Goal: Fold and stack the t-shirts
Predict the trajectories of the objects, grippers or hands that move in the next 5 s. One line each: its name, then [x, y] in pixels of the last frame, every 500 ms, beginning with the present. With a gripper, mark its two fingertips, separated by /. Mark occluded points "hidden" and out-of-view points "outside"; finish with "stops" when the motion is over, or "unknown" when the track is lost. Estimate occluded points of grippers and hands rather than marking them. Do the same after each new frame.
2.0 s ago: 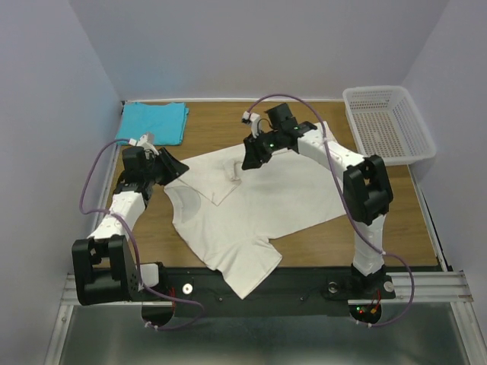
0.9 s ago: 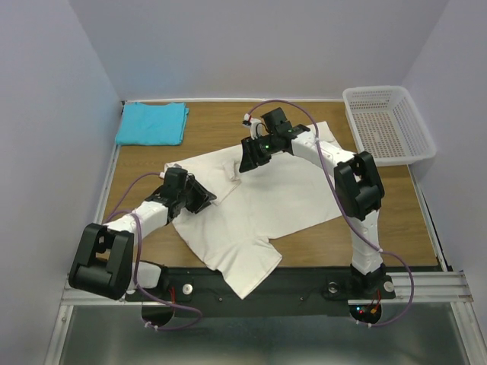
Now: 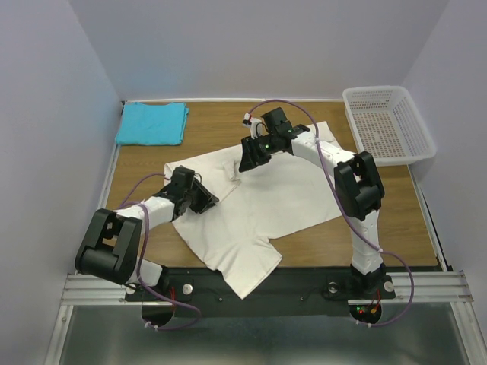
robot's left gripper: [214, 203]/[218, 199] [216, 201]/[216, 201] [216, 197]/[216, 197] [216, 197]/[216, 197] [216, 197]/[216, 197] [216, 197]/[216, 197] [214, 201]/[214, 201] [213, 205]/[213, 205] [212, 206]/[212, 206] [182, 189]/[197, 178] [165, 189]/[179, 177]
robot's right gripper: [239, 171]/[245, 168] [238, 171]/[244, 169] [227, 178]/[234, 176] [229, 175]/[235, 173] [228, 179]/[230, 178] [235, 178]/[235, 178] [243, 174]/[243, 174] [247, 174]/[247, 174] [247, 180]/[249, 178] [261, 164]/[270, 155] [312, 171]/[320, 157]

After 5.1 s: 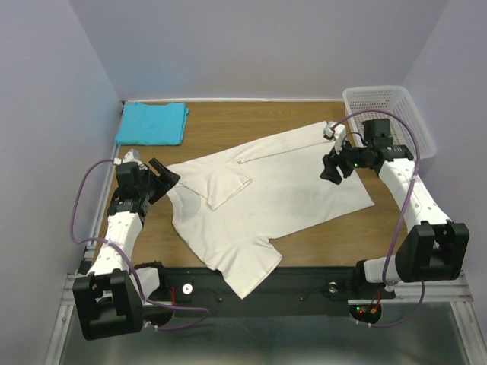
robot's left gripper: [165, 188]/[178, 177] [185, 213]/[195, 201] [211, 217]/[226, 213] [218, 265]/[232, 264] [232, 293]/[247, 300] [239, 290]/[252, 299] [241, 293]/[241, 293] [250, 288]/[250, 288] [253, 284]/[253, 284] stops
robot's right gripper: [320, 176]/[329, 163] [337, 202]/[344, 190] [334, 206]/[341, 194] [335, 205]/[344, 195] [334, 206]/[343, 197] [334, 206]/[343, 197] [335, 206]/[344, 197] [358, 196]/[371, 191] [369, 196]/[379, 195] [366, 200]/[377, 200] [368, 201]/[377, 202]

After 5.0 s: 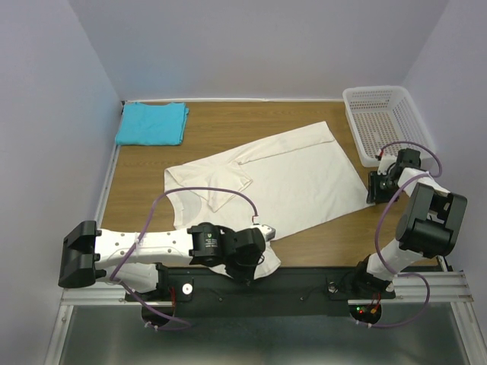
white t-shirt: [261, 194] [261, 193] [260, 191] [260, 188] [260, 184] [259, 181] stops
robot's left gripper: [251, 282]/[251, 282] [251, 281]/[251, 281] [241, 255]/[241, 255] [226, 227]/[226, 227] [212, 213]/[212, 213] [202, 205]/[202, 205] [193, 195]/[193, 195] [195, 189]/[195, 189] [194, 187]/[194, 187] [192, 183]/[192, 183] [193, 179]/[193, 179]
robot's right gripper: [368, 201]/[377, 202] [369, 200]/[369, 200] [368, 188]/[368, 188] [364, 179]/[364, 179] [360, 175]/[360, 175] [351, 167]/[351, 167] [353, 155]/[353, 155] [344, 153]/[344, 153] [344, 150]/[344, 150] stops

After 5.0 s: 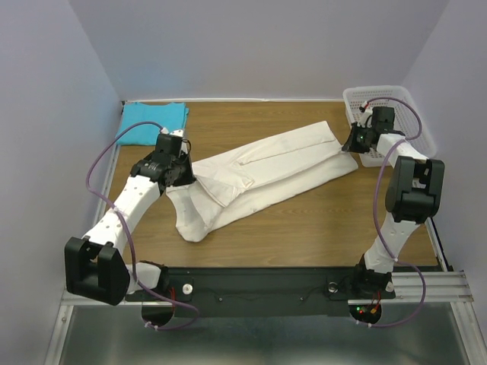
robot's left gripper: [193, 179]/[193, 179] [195, 172]/[195, 172] [194, 171]/[194, 171] [194, 170]/[194, 170] [193, 170]/[193, 170] [194, 167]/[194, 167] [197, 162]/[197, 162] stops

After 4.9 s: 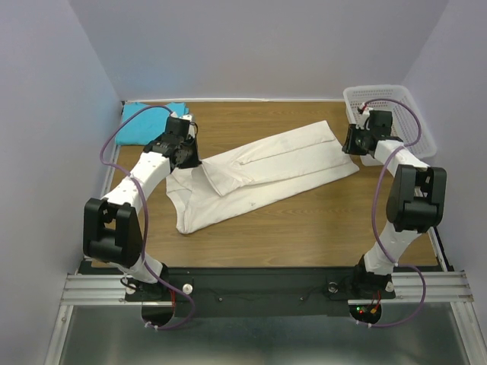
robot's left gripper: [197, 163]/[197, 163] [197, 166]/[197, 166] [187, 147]/[200, 145] [185, 180]/[197, 176] [192, 205]/[199, 200] [193, 206]/[200, 201] [193, 206]/[200, 202] [194, 207]/[200, 202] [191, 197]/[200, 192] [193, 194]/[202, 190] [195, 193]/[203, 189]
robot's right gripper: [346, 149]/[351, 149] [343, 144]/[349, 143] [317, 161]/[321, 158] [248, 194]/[248, 183] [225, 195]/[225, 184] [223, 183]/[223, 182] [235, 168]/[235, 166] [243, 161]/[249, 154] [296, 151]/[304, 142] [338, 179]/[342, 175] [345, 170]/[349, 166]

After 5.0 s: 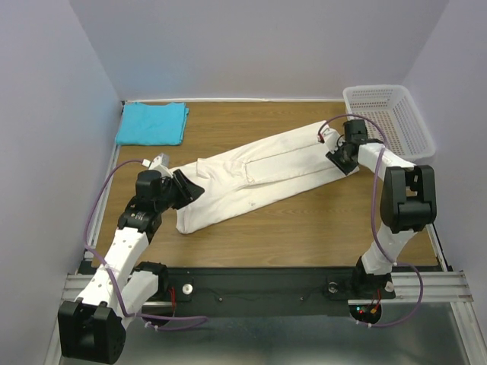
robot's right gripper: [345, 170]/[349, 166] [344, 166]/[347, 163] [340, 148]/[344, 146] [346, 162]/[348, 160] [348, 162]/[349, 160] [345, 156]/[346, 155] [340, 148]/[343, 145] [343, 157]/[343, 157] [342, 168]/[342, 168] [339, 156]/[339, 156] [333, 143]/[333, 143]

